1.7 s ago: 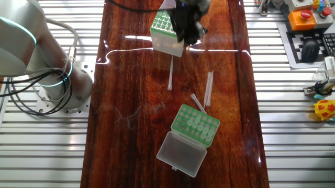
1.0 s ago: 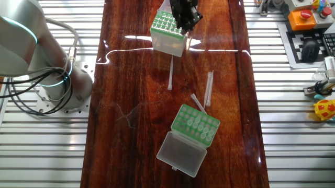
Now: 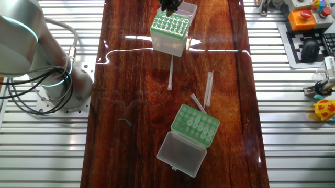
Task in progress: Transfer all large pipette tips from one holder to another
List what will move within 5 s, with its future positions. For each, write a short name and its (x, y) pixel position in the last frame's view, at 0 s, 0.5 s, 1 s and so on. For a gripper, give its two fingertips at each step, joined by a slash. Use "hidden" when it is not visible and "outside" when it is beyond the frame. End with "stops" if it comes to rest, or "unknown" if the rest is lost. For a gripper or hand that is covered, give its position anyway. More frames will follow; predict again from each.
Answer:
clear large pipette tip: (161, 19) (161, 19) (161, 19) (161, 19) (161, 19) (161, 19) (161, 19) (161, 18) (161, 17) (161, 15) (158, 7)
gripper: (165, 11)/(168, 14) (161, 8)/(165, 11) (162, 6)/(166, 9) (161, 6)/(165, 10) (154, 7)/(157, 10) (155, 8)/(159, 11) (154, 8)/(161, 15) (155, 9)/(162, 15) (158, 10)/(160, 12) (158, 4)/(160, 5) outside

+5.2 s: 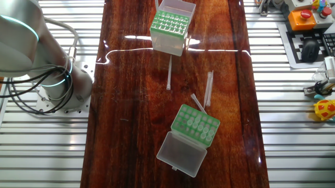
clear large pipette tip: (157, 4) (157, 3) (158, 3) (160, 5) (170, 14) (176, 17) (187, 34) (192, 39) (198, 59) (198, 83) (183, 93)
gripper: outside outside outside outside (173, 3)/(176, 5) (175, 2)/(177, 4) (189, 24)/(192, 26) (191, 23)/(193, 25) (199, 44)/(201, 47) (204, 72)/(207, 75) (208, 84)/(210, 86)

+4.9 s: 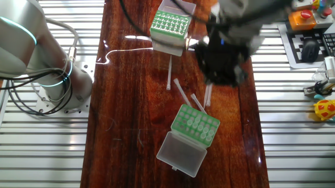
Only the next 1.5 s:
gripper: (205, 77)/(210, 83) (213, 92)/(213, 92) stops

